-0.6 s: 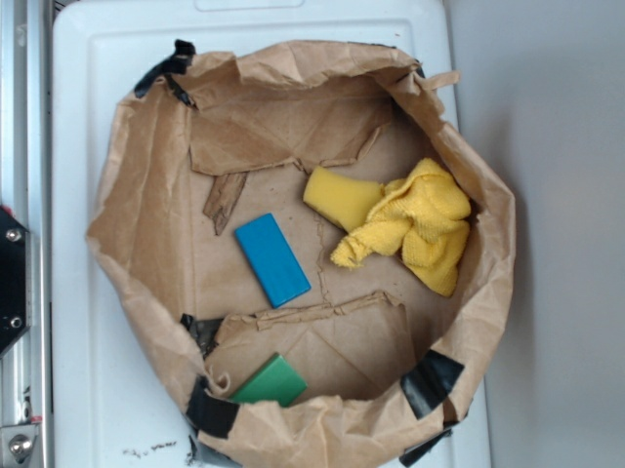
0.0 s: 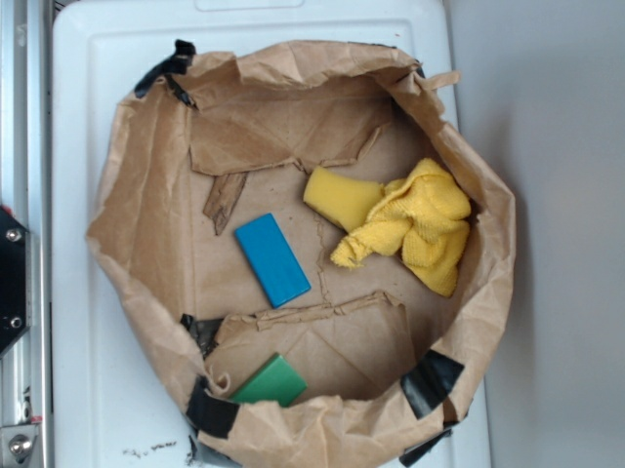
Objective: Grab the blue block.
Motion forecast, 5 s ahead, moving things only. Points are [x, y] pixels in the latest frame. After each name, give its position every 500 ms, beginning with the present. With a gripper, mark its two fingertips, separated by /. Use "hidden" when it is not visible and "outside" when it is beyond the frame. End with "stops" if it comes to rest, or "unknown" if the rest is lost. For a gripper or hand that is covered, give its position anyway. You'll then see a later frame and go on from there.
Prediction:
robot's right gripper: outside [26, 237]/[8, 401] [158, 209]/[122, 353] [247, 193]/[185, 294] [252, 190]/[199, 280] [301, 198]/[247, 293] [413, 191]/[367, 270] [359, 181]/[299, 242] [294, 189]/[225, 244] [282, 190]/[226, 248] [277, 208]/[239, 253]

